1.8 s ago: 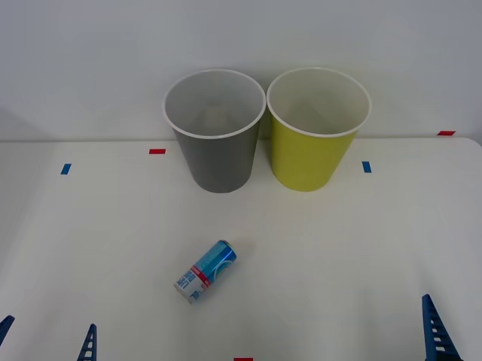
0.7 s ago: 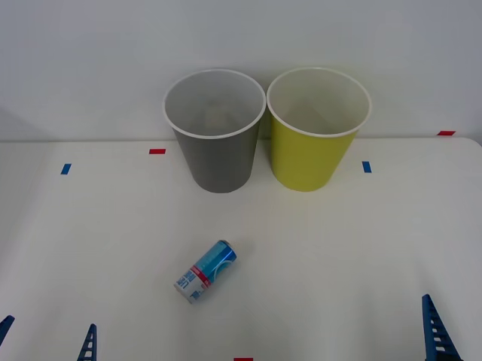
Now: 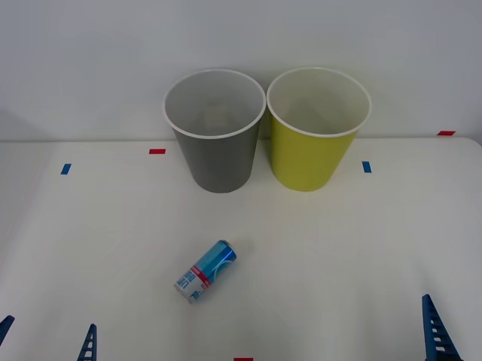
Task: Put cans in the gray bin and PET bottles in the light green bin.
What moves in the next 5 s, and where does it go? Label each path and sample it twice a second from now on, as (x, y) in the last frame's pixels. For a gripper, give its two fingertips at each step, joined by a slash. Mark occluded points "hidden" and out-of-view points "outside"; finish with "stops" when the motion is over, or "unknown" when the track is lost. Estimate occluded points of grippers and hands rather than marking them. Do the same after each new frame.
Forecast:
robot's left gripper: (89, 329)/(13, 320) (89, 329)/(13, 320) (89, 329)/(13, 320) (89, 329)/(13, 320) (102, 341)/(33, 320) (122, 345)/(67, 305) (137, 336)/(94, 287) (156, 334)/(121, 280) (175, 316)/(144, 263) (189, 293)/(161, 244) (207, 291)/(181, 242)

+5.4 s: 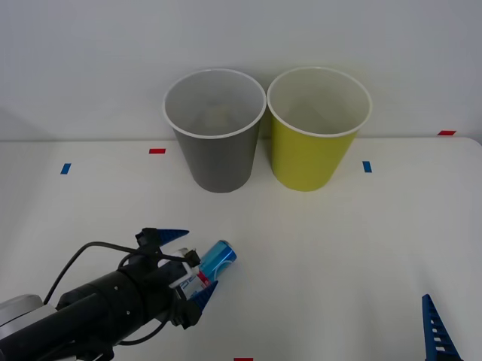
blue and white drink can: (206, 272) (206, 272) (206, 272) (206, 272) (206, 272) (206, 272) (206, 272) (207, 272) (208, 272) (204, 268) (196, 258)
robot's left gripper: (216, 283)/(190, 236) (214, 285)/(188, 240) (220, 282)/(193, 238) (221, 286)/(193, 244) (228, 278)/(201, 238) (235, 281)/(206, 243) (235, 285)/(206, 248) (230, 279)/(208, 252) (221, 266)/(219, 264) (216, 258)/(215, 257) (207, 244)/(206, 242)

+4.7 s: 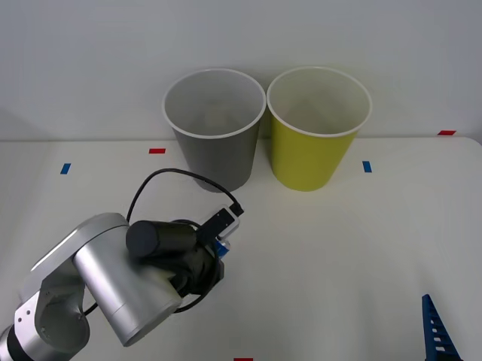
blue and white drink can: (202, 264) (189, 249) (167, 220) (144, 175) (133, 102) (140, 48) (169, 30) (201, 25) (223, 48) (223, 90) (222, 132)
robot's left gripper: (212, 252)/(211, 251) (202, 228)/(200, 226) (180, 204)/(179, 203) (156, 156)/(154, 156) (150, 85)/(148, 84) (156, 10)/(153, 8) outside outside (231, 8)/(229, 7) (223, 11)/(221, 10) (240, 18)/(204, 10)

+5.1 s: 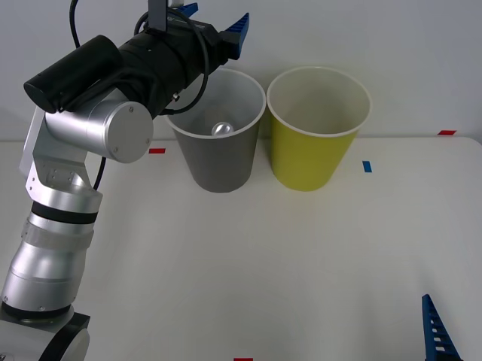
robot's left gripper: (245, 19)/(198, 9) (247, 22)/(195, 11) (227, 48)/(172, 33) (195, 95)/(136, 79) (157, 158)/(99, 141) (133, 166)/(72, 151) (115, 201)/(46, 190) (109, 240)/(36, 232) (102, 303)/(25, 300) (100, 339)/(21, 339) (99, 340)/(20, 341)

